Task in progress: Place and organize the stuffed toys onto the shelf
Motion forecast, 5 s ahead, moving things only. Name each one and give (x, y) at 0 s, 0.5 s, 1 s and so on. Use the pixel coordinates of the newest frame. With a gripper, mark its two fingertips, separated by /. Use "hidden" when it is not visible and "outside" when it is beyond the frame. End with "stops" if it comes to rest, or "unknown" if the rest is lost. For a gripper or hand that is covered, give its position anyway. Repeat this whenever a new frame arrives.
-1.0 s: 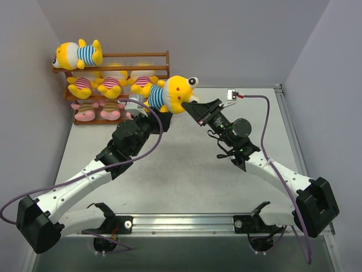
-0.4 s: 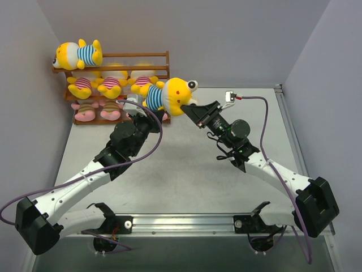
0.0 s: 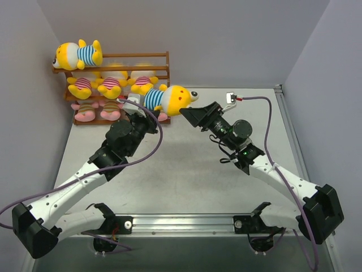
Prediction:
yellow plush toy with blue stripes: (169, 100) (157, 91) (149, 67) (142, 57) (140, 48) (142, 52) (141, 53) stops
robot's left gripper: (158, 109)/(158, 109) (143, 93)/(143, 93) (134, 69)/(134, 69) (128, 62)/(128, 62) (128, 55)/(128, 55) (132, 60)/(132, 59) (132, 61)/(132, 61) (131, 61)/(133, 60) (131, 64)/(135, 60) stops
robot's right gripper: (181, 109)/(186, 111) (195, 109)/(208, 108) (209, 116)/(226, 115) (211, 120)/(230, 118) (210, 123)/(228, 120) (210, 125)/(228, 121) stops

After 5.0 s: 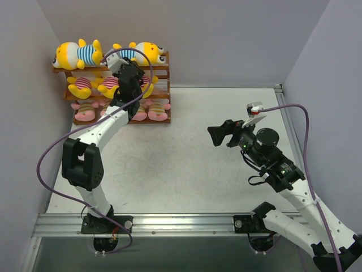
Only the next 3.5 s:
robot's left gripper: (129, 65)/(133, 61) (125, 64)/(133, 58) (124, 64)/(136, 54) (116, 67)/(132, 56) (80, 87)/(104, 79) (33, 153)/(60, 142) (46, 167)/(70, 155) (52, 166)/(75, 154)
robot's right gripper: (209, 127)/(227, 123) (209, 127)/(226, 124) (208, 128)/(226, 124) (211, 128)/(229, 125) (231, 122)/(253, 122) (264, 128)/(288, 134) (272, 137)/(296, 145) (274, 137)/(297, 145)

